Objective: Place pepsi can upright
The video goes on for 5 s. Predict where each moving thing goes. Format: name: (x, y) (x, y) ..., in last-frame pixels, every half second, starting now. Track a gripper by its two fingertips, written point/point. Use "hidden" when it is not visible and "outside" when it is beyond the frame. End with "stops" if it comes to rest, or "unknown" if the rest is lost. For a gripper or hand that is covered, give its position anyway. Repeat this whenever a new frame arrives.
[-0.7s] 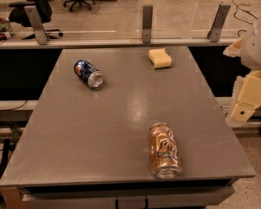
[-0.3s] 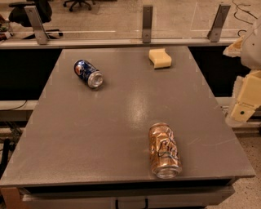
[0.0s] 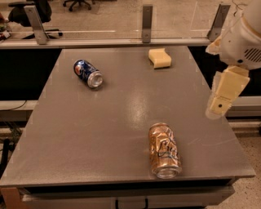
blue Pepsi can: (88, 74) (88, 74) (88, 74) (88, 74) (88, 74) (88, 74) (88, 74) (88, 74) (89, 73) (91, 71) (92, 67)
robot gripper: (212, 116)/(207, 51) (170, 102)/(173, 45) (155, 97)/(160, 43) (142, 94)/(149, 42) (107, 87)/(120, 43) (82, 86)/(100, 46) (68, 86)/(91, 50) (63, 85)/(90, 55) (70, 82)/(94, 61) (78, 79)/(96, 64) (80, 74)/(97, 60)

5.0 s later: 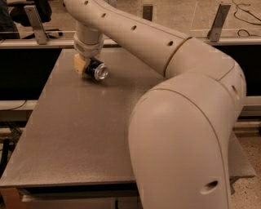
blue Pepsi can: (92, 67) (96, 60) (102, 56) (109, 51) (111, 49) (114, 54) (122, 63) (130, 71) (136, 75) (141, 79) (145, 83)
robot gripper: (80, 74)/(97, 60) (83, 67)/(97, 53) (88, 61)/(100, 45) (93, 55)/(104, 37) (95, 54)/(105, 34) (98, 58)/(108, 38) (106, 66)/(115, 47) (116, 74)/(124, 55) (123, 77)/(131, 58) (130, 81)/(137, 62) (135, 88)/(142, 67)

